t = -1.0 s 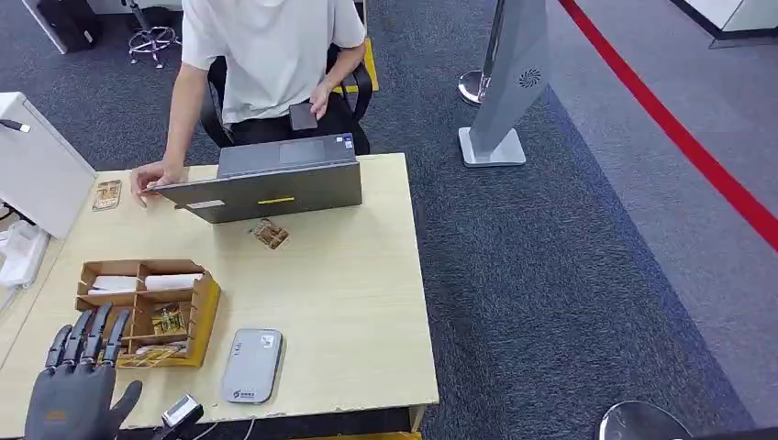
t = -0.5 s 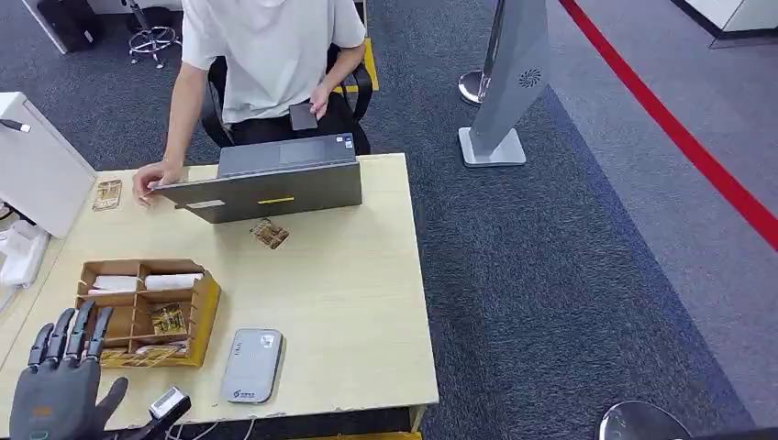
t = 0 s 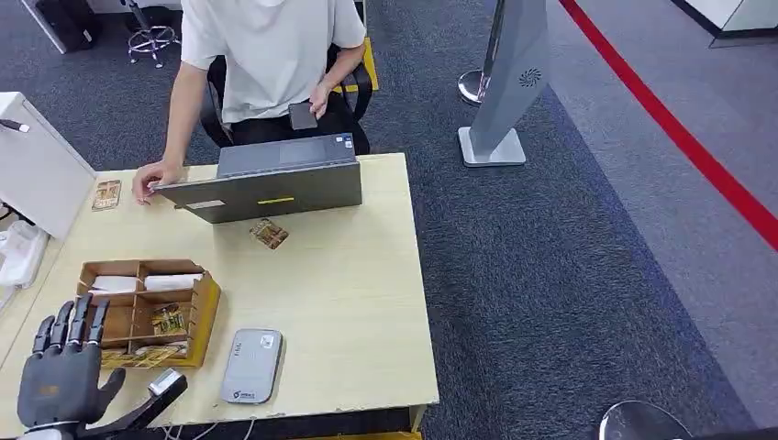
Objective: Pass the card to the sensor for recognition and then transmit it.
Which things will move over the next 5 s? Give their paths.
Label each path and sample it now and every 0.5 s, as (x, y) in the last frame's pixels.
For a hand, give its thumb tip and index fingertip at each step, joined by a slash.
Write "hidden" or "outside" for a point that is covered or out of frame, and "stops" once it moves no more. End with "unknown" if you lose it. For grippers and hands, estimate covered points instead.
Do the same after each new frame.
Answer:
brown patterned card: (153, 355) (153, 355) (153, 355) (153, 355) (153, 355) (155, 353) (157, 349) (157, 346) (157, 346) (141, 283) (117, 180)
yellow cardboard divider box: (146, 312) (146, 312) (146, 312) (146, 312) (146, 312) (146, 312) (146, 312) (146, 310) (146, 310) (152, 298) (159, 280)
robot hand: (120, 371)/(106, 303) (123, 371)/(108, 302) (128, 370)/(113, 301) (136, 370)/(124, 300) (146, 368)/(134, 298) (152, 361)/(139, 308) (148, 353)/(140, 329) (144, 352)/(142, 334) (144, 352)/(144, 335) (131, 292)/(131, 275) (108, 190)/(106, 172)
human hand on the left: (158, 186)/(147, 202) (158, 187)/(146, 206) (158, 187)/(145, 207) (159, 186)/(142, 202) (160, 186)/(143, 201) (160, 186)/(145, 202) (160, 186)/(142, 204) (160, 189)/(137, 210) (159, 196)/(134, 213) (159, 198)/(136, 212) (162, 176)/(141, 186)

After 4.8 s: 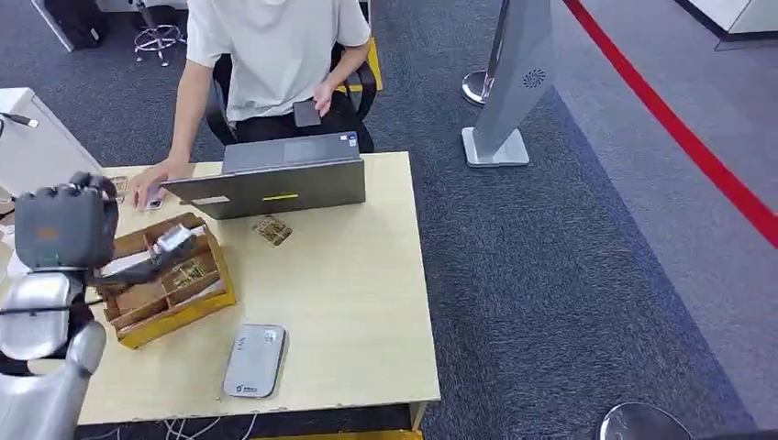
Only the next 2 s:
brown patterned card: (117, 191) (117, 163) (114, 163) (117, 183) (131, 209)
robot hand: (112, 201)/(111, 184) (102, 174)/(100, 154) (102, 174)/(98, 151) (94, 190)/(80, 131) outside
human hand on the left: (162, 194)/(141, 208) (163, 148)/(142, 153) (165, 167)/(127, 164) (141, 183)/(118, 182) (134, 205)/(123, 211)

